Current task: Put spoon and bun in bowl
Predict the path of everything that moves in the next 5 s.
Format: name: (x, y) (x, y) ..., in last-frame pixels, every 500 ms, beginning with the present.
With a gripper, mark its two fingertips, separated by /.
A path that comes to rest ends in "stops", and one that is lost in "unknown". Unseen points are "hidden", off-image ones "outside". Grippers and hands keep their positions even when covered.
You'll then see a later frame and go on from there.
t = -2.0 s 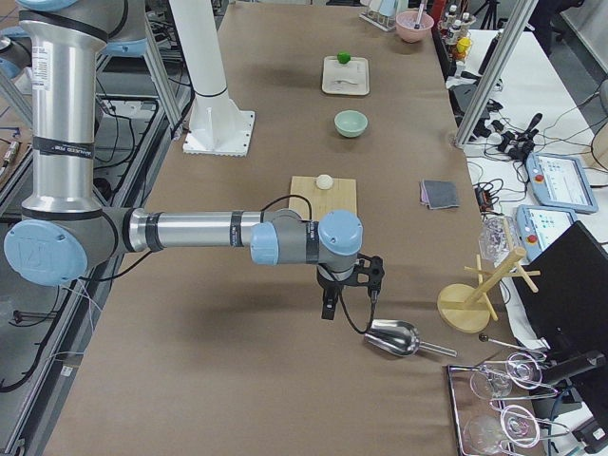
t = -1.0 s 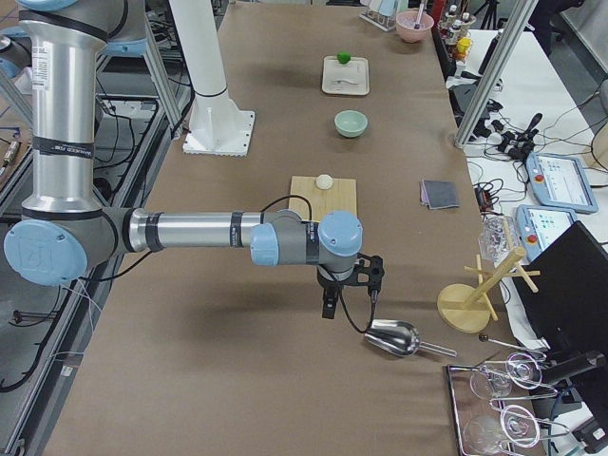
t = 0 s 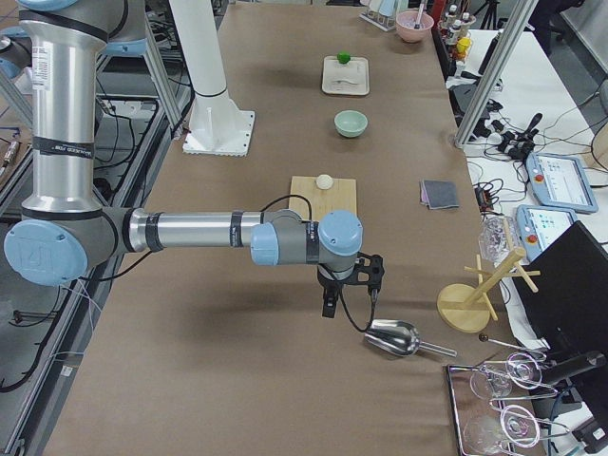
robot's left gripper: outside outside outside outside/(359, 1) (361, 20)/(359, 27) (356, 44)/(356, 53) (349, 59)/(350, 69) (347, 69)/(348, 79) (345, 73)/(345, 83) (344, 78)/(344, 84) (343, 78)/(343, 84)
robot's right gripper: (332, 277)/(328, 310) (333, 275)/(329, 307) (344, 261)/(344, 293) (354, 237)/(358, 267) (353, 211)/(359, 239) (350, 204)/(355, 231) (350, 200)/(355, 226) (348, 193)/(353, 218) (349, 188)/(353, 213) (349, 187)/(353, 211) (349, 184)/(353, 208)

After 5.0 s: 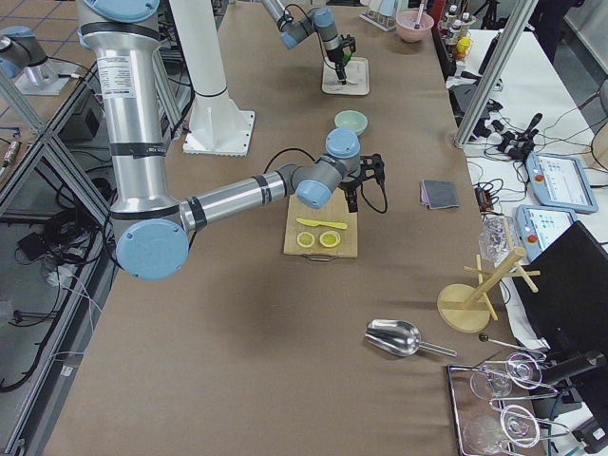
white round bun: hidden hidden hidden (324, 181) (324, 181) (326, 180) (330, 177) (334, 171) (338, 161) (339, 155) (339, 150)
white spoon: (347, 82) (347, 82) (347, 82) (347, 82) (347, 82) (348, 82) (350, 81) (351, 86) (349, 97) (348, 105) hidden
robot's left gripper: (343, 78)/(343, 84) (342, 79)/(342, 81) (342, 76)/(342, 78) (346, 78)/(346, 79) (347, 79)/(347, 80) (347, 79)/(347, 81) (347, 80)/(347, 81) (348, 84)/(349, 86) (344, 98)/(344, 100) (341, 111)/(341, 112) (342, 111)/(342, 114)
robot's right gripper: (349, 184)/(353, 208) (349, 182)/(353, 206) (347, 179)/(351, 202) (333, 172)/(337, 193) (323, 166)/(328, 185) (322, 171)/(325, 185) (328, 175)/(329, 180) (335, 165)/(335, 168) (337, 157)/(338, 160) (338, 154)/(339, 156) (337, 152)/(338, 154)

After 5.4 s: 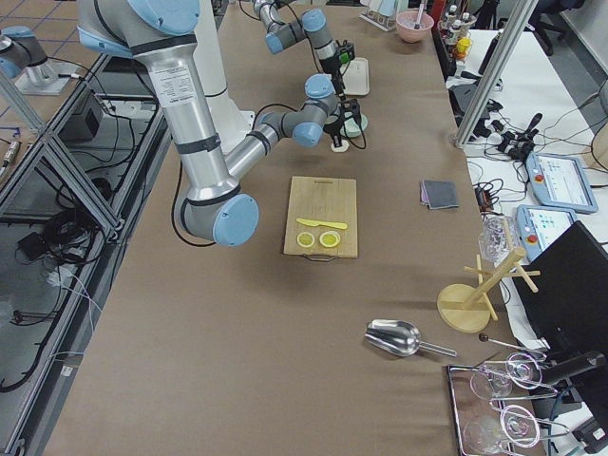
white round bun: (340, 145) (344, 139) (349, 133) (352, 127) stops
robot's left gripper: (343, 91)/(344, 101) (355, 56)/(352, 69) (357, 54)/(354, 66) (355, 53)/(353, 66) (355, 54)/(353, 66) (360, 34)/(356, 46) outside/(364, 1) outside outside stops
robot's right gripper: (339, 143)/(340, 145) (343, 119)/(344, 121) (351, 108)/(351, 110) (349, 100)/(352, 110) (354, 111)/(360, 128) (372, 142)/(382, 159) (378, 204)/(392, 225) (365, 254)/(372, 285) (352, 279)/(352, 312) (336, 278)/(334, 311) (332, 279)/(332, 312)

